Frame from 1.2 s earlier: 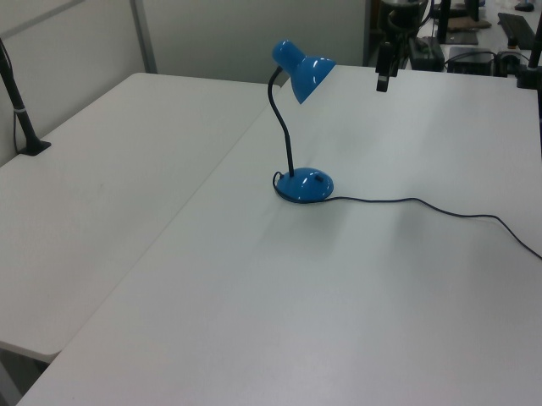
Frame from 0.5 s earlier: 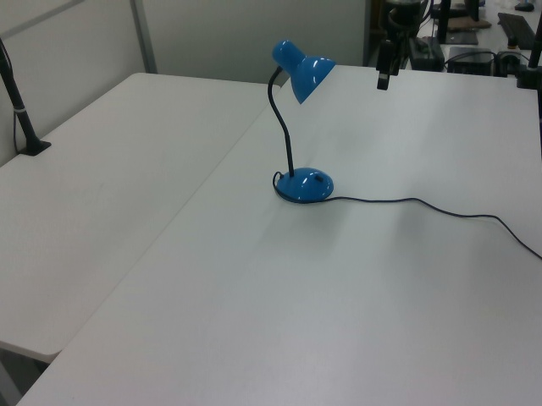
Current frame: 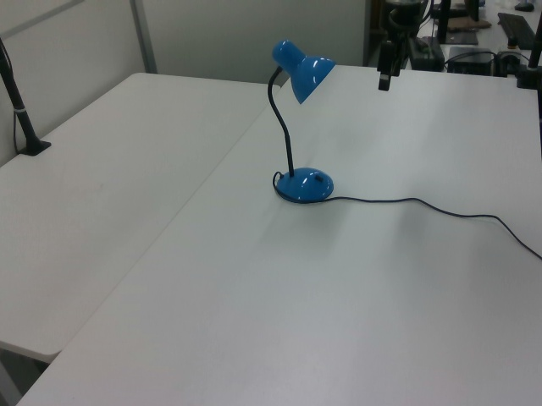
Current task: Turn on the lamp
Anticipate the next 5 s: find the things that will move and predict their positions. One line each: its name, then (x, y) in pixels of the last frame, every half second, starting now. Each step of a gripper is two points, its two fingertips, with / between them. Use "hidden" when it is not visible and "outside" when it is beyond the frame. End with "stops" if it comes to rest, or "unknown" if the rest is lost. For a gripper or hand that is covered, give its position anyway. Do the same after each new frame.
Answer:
gripper: (394, 77)/(384, 90) (391, 89)/(389, 92) (375, 104)/(375, 105) (352, 139)/(352, 139) (336, 163)/(336, 164) (324, 166)/(324, 166) (313, 174)/(313, 174) (309, 179)/(309, 179) (304, 177)/(304, 178) (304, 173)/(304, 173) (311, 175)/(311, 175)

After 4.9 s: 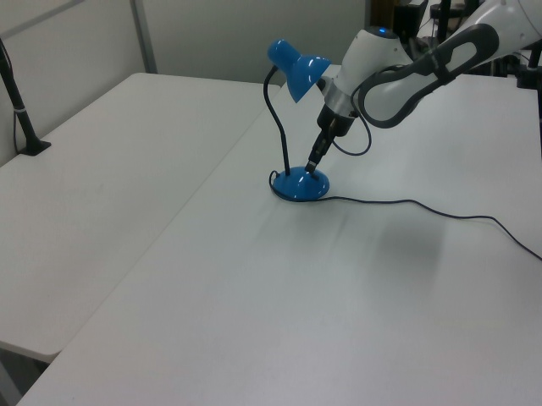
gripper: (309, 171)/(308, 171) (313, 175)/(313, 175) (314, 177)/(313, 177) (313, 177)/(313, 177) (309, 177)/(309, 177) (308, 176)/(307, 176) (306, 174)/(306, 174) (306, 172)/(306, 172) (308, 167)/(308, 167) (338, 134)/(335, 136) (420, 66)/(410, 75)

